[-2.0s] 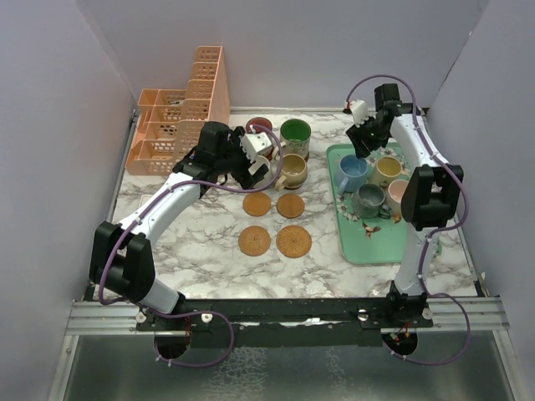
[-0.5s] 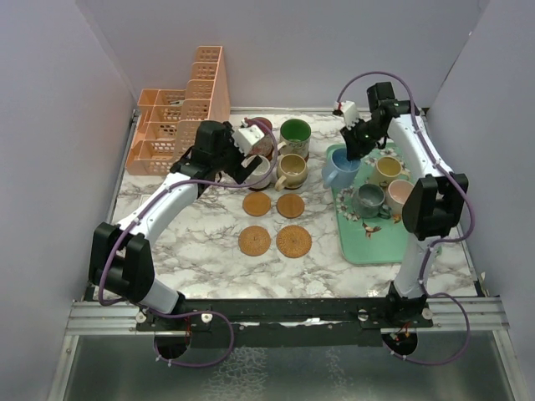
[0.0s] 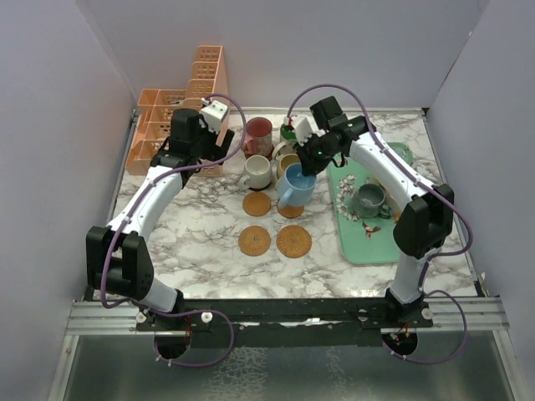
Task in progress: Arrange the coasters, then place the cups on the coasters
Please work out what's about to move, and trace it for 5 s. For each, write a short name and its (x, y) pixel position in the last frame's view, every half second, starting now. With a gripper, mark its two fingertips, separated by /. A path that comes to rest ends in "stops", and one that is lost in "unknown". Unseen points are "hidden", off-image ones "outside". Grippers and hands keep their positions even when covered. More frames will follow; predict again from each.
blue mug: (297, 185) (267, 200) (260, 201) stops
robot's left gripper: (196, 134)/(223, 147) (189, 129)/(218, 142) (183, 120)/(214, 135) (179, 117)/(211, 132) (180, 118)/(211, 133) (180, 118)/(211, 133) stops
robot's right gripper: (305, 173)/(307, 171) (274, 187)/(276, 184) (267, 192)/(269, 190) (262, 193)/(265, 191) (263, 190)/(266, 188) (264, 190)/(267, 187) (264, 188)/(267, 186) (264, 189)/(267, 187) (264, 190)/(266, 187) (263, 190)/(266, 187) (258, 180)/(265, 173)

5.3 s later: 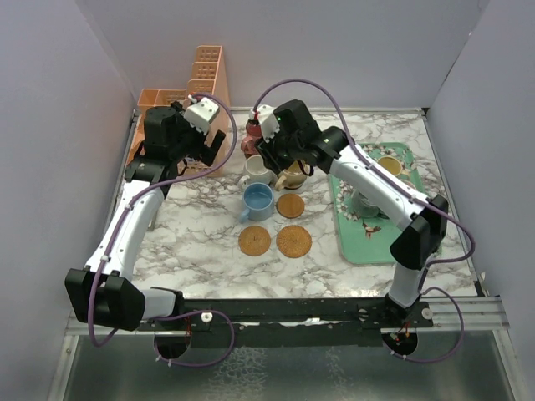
robot's left gripper: (191, 125)/(219, 144) (230, 190)/(243, 214) (239, 201)/(249, 220) (241, 204)/(249, 217) (241, 203)/(249, 214) (240, 202)/(249, 212) (239, 200)/(250, 210) (238, 198)/(252, 213) (233, 195)/(248, 215) (221, 180)/(238, 202) (215, 175)/(234, 197)
robot's right gripper: (265, 166)/(273, 157) (312, 168)/(320, 161) (319, 164)/(328, 157) (317, 166)/(326, 160) (318, 166)/(326, 160) (319, 166)/(326, 160) (319, 167)/(326, 160) (321, 169)/(329, 162) (338, 162)/(349, 155) (381, 158)/(399, 149) (383, 171)/(397, 161)

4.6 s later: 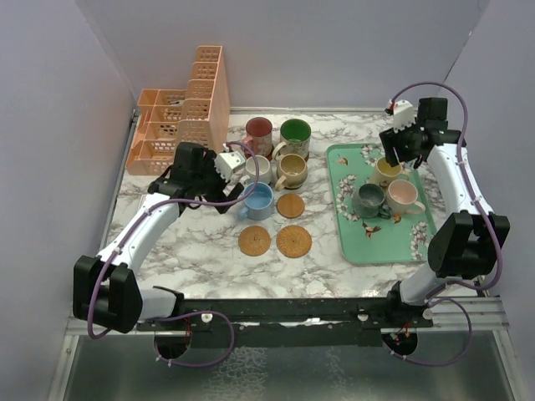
dark gray mug: (369, 201) (369, 201) (369, 201) (369, 201) (369, 201) (369, 201) (364, 202) (356, 204) (354, 205) (349, 203) (331, 196)
robot's right gripper: (386, 159)/(403, 151) (381, 174)/(395, 162) (383, 170)/(395, 157) (380, 167)/(393, 156) (366, 186)/(372, 170) (362, 195)/(364, 181) (360, 192)/(362, 186) (362, 199)/(369, 194) (358, 194)/(367, 182) (360, 193)/(361, 191) (336, 182)/(338, 180)

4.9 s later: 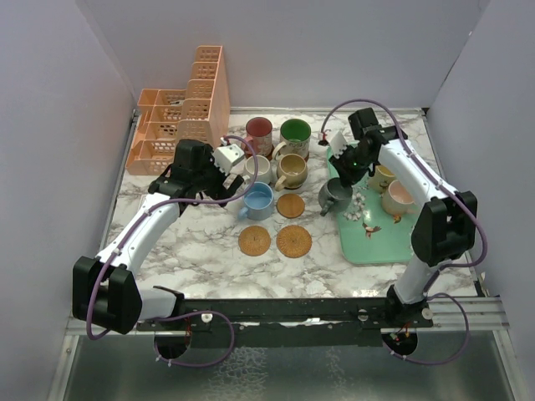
dark gray mug: (335, 195) (313, 197) (297, 198) (294, 198) stops
robot's right gripper: (343, 184)/(345, 182) (313, 185)/(315, 183) (307, 184)/(309, 182) (302, 188)/(304, 186) (300, 187)/(302, 185) (299, 188)/(301, 186) (299, 189)/(301, 187) (299, 190)/(302, 187) (297, 191)/(304, 183) (321, 163)/(333, 152) (395, 164)/(409, 155)

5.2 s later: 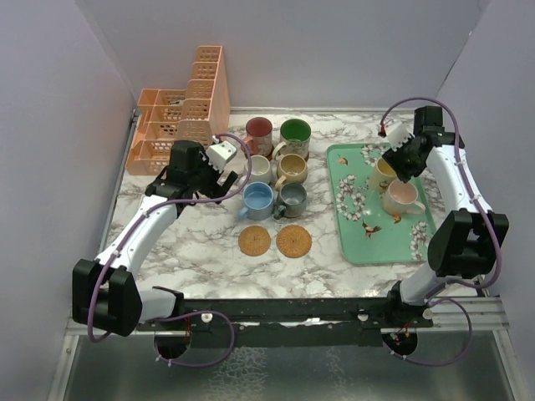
pale pink mug: (401, 197) (401, 198) (402, 199) (404, 200) (406, 200) (403, 205) (399, 209) (396, 213) (392, 213) stops
robot's left gripper: (205, 168)/(228, 188) (211, 171)/(233, 191) (214, 171)/(235, 192) (216, 172)/(236, 193) (218, 174)/(238, 195) stops
robot's right gripper: (401, 178)/(414, 167) (406, 190)/(417, 180) (405, 202)/(417, 194) (414, 195)/(428, 191) (414, 197)/(428, 196) (406, 203)/(422, 203) (400, 214)/(415, 215) (398, 219)/(413, 219) (390, 228)/(402, 227) (386, 228)/(397, 224) (402, 198)/(415, 190)

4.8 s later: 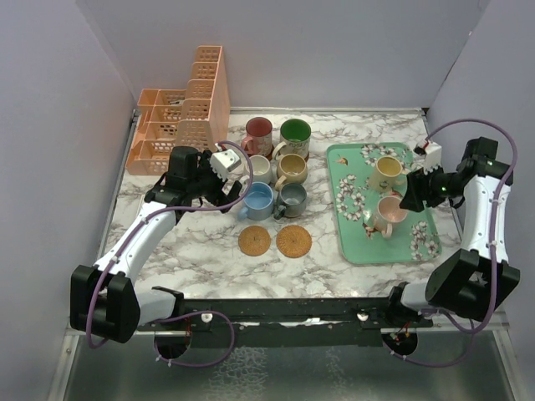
pale pink mug: (389, 215) (389, 216) (388, 216) (381, 217) (365, 214) (326, 220) (282, 226) (258, 227) (253, 231) stops
robot's left gripper: (221, 176)/(240, 197) (222, 177)/(241, 198) (222, 177)/(241, 198) (222, 177)/(241, 198) (220, 175)/(239, 196) (203, 153)/(228, 170) (179, 135)/(208, 145) (165, 135)/(197, 140) stops
robot's right gripper: (400, 205)/(414, 198) (389, 198)/(400, 187) (388, 203)/(397, 191) (383, 207)/(385, 204) (372, 208)/(374, 206) (327, 201)/(328, 198) (285, 215)/(286, 212) (262, 217)/(263, 214) (258, 221)/(259, 219) stops

